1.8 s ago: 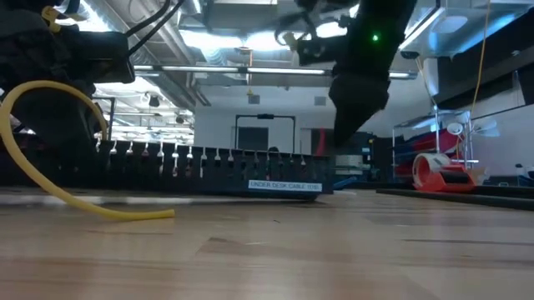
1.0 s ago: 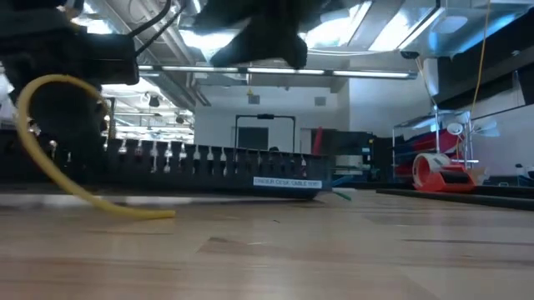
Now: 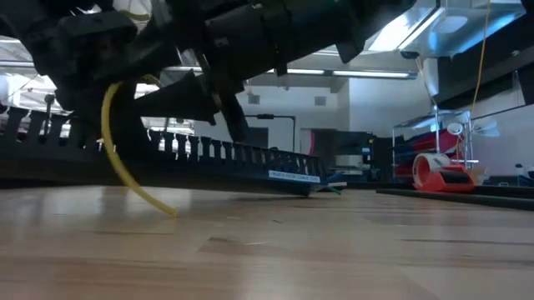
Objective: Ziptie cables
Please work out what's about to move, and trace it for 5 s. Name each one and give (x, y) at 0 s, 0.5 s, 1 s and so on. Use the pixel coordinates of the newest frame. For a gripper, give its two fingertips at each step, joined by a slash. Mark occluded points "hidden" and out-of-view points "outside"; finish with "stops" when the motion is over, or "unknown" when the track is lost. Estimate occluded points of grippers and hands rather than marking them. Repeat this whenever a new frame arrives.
black slotted cable tray: (143, 160) (154, 164) (155, 168) (158, 163) (156, 168) (155, 165) (155, 159) (153, 169) (150, 180) (146, 180) (136, 179)
yellow cable: (115, 142) (167, 133) (221, 137) (221, 138) (201, 166) (191, 166) (185, 157) (179, 166) (175, 177) (168, 177) (151, 178)
red cable: (227, 166) (235, 168) (255, 173) (250, 168) (260, 176) (254, 170) (244, 160) (237, 169) (231, 181) (223, 181) (203, 182)
green cable: (201, 178) (210, 182) (229, 182) (229, 179) (229, 182) (226, 177) (222, 168) (221, 178) (220, 188) (213, 188) (193, 187)
blue cable: (202, 172) (215, 176) (234, 178) (230, 171) (235, 179) (232, 175) (226, 167) (218, 177) (210, 190) (202, 190) (183, 189)
white cable: (203, 177) (211, 182) (229, 185) (234, 181) (235, 185) (229, 179) (222, 172) (219, 181) (216, 193) (208, 192) (188, 192)
robot's left gripper: (148, 154)/(148, 153) (101, 167)/(101, 167) (80, 174)/(79, 173) (84, 171)/(83, 171) (81, 173)/(80, 172) (94, 157)/(85, 150) (123, 127)/(120, 125) (117, 149)/(116, 149) (68, 181)/(68, 181) (20, 205)/(20, 205) (5, 209)/(4, 209)
robot's right gripper: (99, 77)/(123, 105) (224, 141)/(225, 141) (308, 146)/(307, 146) (300, 135)/(300, 135) (296, 179)/(295, 179) (288, 180)/(282, 177) (268, 140)/(265, 140) (262, 136)/(259, 139) (254, 151)/(252, 152) (203, 92)/(207, 102) (213, 164)/(215, 161)

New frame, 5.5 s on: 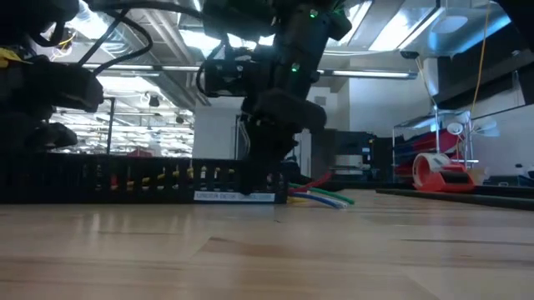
black slotted cable tray: (139, 179) (141, 180) (145, 180) (147, 180) stops
yellow cable: (153, 178) (152, 184) (155, 186) (159, 185) (163, 184) stops
red cable: (209, 185) (207, 181) (208, 178) (210, 176) (211, 174) stops
green cable: (196, 187) (182, 188) stops
white cable: (192, 192) (181, 192) (179, 193) (181, 193) (184, 193) stops
robot's left gripper: outside outside outside outside outside (29, 110)/(3, 86) (136, 36)/(130, 16) (176, 54)/(179, 38) (180, 66)/(186, 52) (182, 69)/(188, 58) (183, 74)/(190, 64)
robot's right gripper: (249, 191)/(249, 191) (268, 195)/(268, 195) (278, 196)/(278, 196) (289, 197)/(286, 195) (258, 162)/(255, 160) (270, 88)/(266, 94) (361, 71)/(358, 79) (403, 150)/(422, 150) (388, 174)/(411, 176) (383, 193)/(407, 192) (384, 199)/(409, 197)

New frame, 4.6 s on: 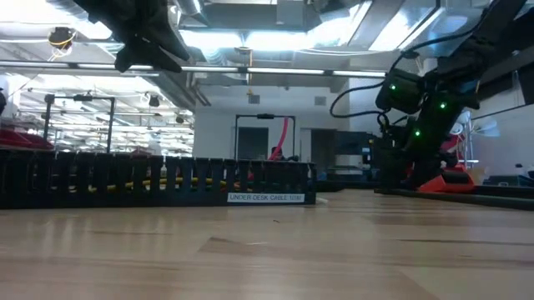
green cable: (184, 188) (184, 188) (184, 188) (186, 189) (192, 190) (195, 190) (186, 190) stops
long black tray cover: (466, 199) (466, 199) (466, 199) (465, 199) (462, 199) (462, 199) (460, 199) (456, 199) (447, 200) (436, 201) (426, 201)
robot's left gripper: (182, 70)/(188, 60) (191, 69)/(197, 58) (200, 114)/(201, 104) (157, 182)/(156, 179) (154, 198)/(153, 198) (160, 197)/(156, 198) (154, 187)/(145, 188) (167, 157)/(161, 154) (195, 119)/(193, 110) (261, 114)/(258, 101) (263, 161)/(262, 155)
robot's right gripper: (385, 197)/(408, 195) (383, 199)/(408, 197) (382, 200)/(405, 199) (382, 201)/(404, 198) (378, 197)/(400, 197) (383, 189)/(404, 188) (384, 203)/(405, 202) (382, 201)/(395, 201) (343, 155)/(351, 162) (347, 157)/(352, 162) (349, 157)/(353, 162)

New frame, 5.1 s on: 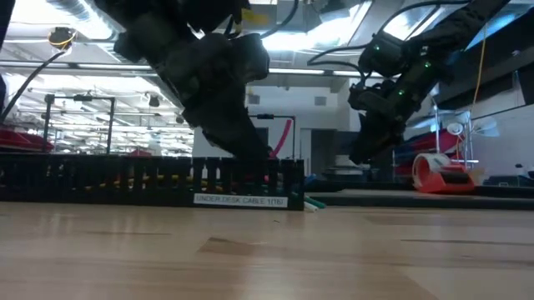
robot's left gripper: (266, 166)/(266, 161) (263, 194)/(263, 194) (260, 152)/(259, 151) (192, 140)/(184, 138) (168, 154)/(156, 153) (165, 164)/(154, 163) (164, 166)/(152, 165) (167, 162)/(157, 161) (181, 142)/(175, 137) (189, 143)/(192, 136) (194, 141)/(195, 134)
robot's right gripper: (350, 159)/(355, 163) (352, 160)/(357, 165) (352, 160)/(357, 164) (308, 58)/(307, 75) (248, 97)/(248, 98) (281, 158)/(281, 159) (308, 193)/(308, 193) (323, 190)/(323, 190) (351, 137)/(350, 138) (342, 146)/(333, 155) (331, 134)/(321, 143)

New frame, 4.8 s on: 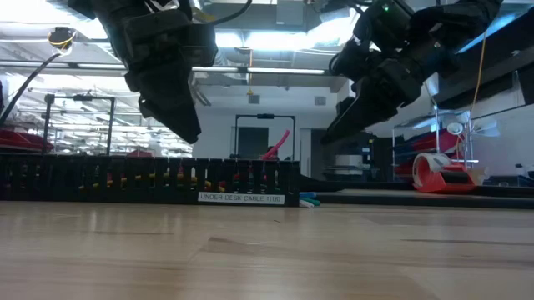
long black tray cover: (422, 202) (422, 202) (422, 202) (423, 202) (424, 202) (424, 197) (424, 171) (429, 158) (430, 156) (431, 155) (427, 160)
robot's left gripper: (193, 141)/(195, 134) (192, 141)/(191, 135) (183, 146)/(182, 141) (184, 147)/(184, 142) (185, 146)/(184, 141) (204, 134)/(205, 127) (222, 118)/(223, 109) (231, 113)/(230, 103) (255, 115)/(243, 95) (268, 164)/(264, 159) (279, 173)/(280, 171)
robot's right gripper: (330, 133)/(320, 142) (329, 163)/(317, 168) (311, 195)/(305, 195) (317, 182)/(309, 184) (323, 218)/(315, 212) (322, 216)/(317, 213) (325, 161)/(318, 165) (342, 132)/(330, 144) (342, 136)/(335, 149) (346, 135)/(337, 149) (337, 138)/(330, 151)

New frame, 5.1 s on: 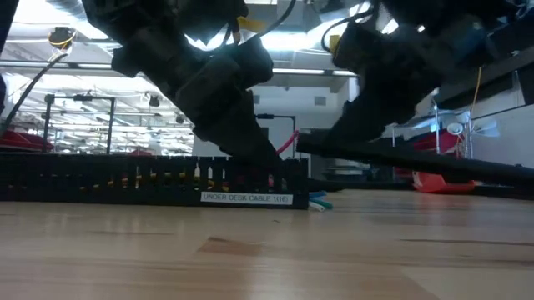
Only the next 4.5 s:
red cable: (214, 174) (213, 174) (212, 174) (211, 174) (208, 174) (206, 173) (205, 173) (206, 172) (208, 171) (203, 171)
blue cable: (188, 187) (187, 187) (187, 187) (185, 187) (182, 187) (178, 186) (177, 186) (181, 186) stops
white cable: (187, 193) (186, 193) (186, 193) (184, 192) (180, 192) (176, 191) (174, 191) (179, 192) (187, 193) (183, 194)
black cable: (65, 159) (65, 160) (65, 160) (68, 161) (74, 161) (88, 161) (95, 162) (89, 162) (81, 160) (73, 161)
long black tray cover: (426, 161) (423, 167) (421, 174) (418, 178) (414, 178) (413, 178) (412, 178) (409, 177) (405, 176) (397, 177)
robot's left gripper: (280, 172)/(282, 170) (281, 171)/(283, 169) (281, 171)/(282, 169) (278, 163)/(276, 160) (238, 156)/(229, 150) (255, 166)/(252, 162) (250, 168)/(239, 170) (258, 184)/(247, 185) (269, 191)/(263, 188) (263, 195)/(255, 193)
robot's right gripper: (328, 143)/(323, 154) (316, 158)/(312, 161) (312, 170)/(306, 172) (312, 183)/(307, 183) (313, 184)/(309, 185) (312, 184)/(308, 185) (312, 183)/(307, 184) (310, 181)/(307, 184) (295, 175)/(296, 180) (278, 185)/(282, 188)

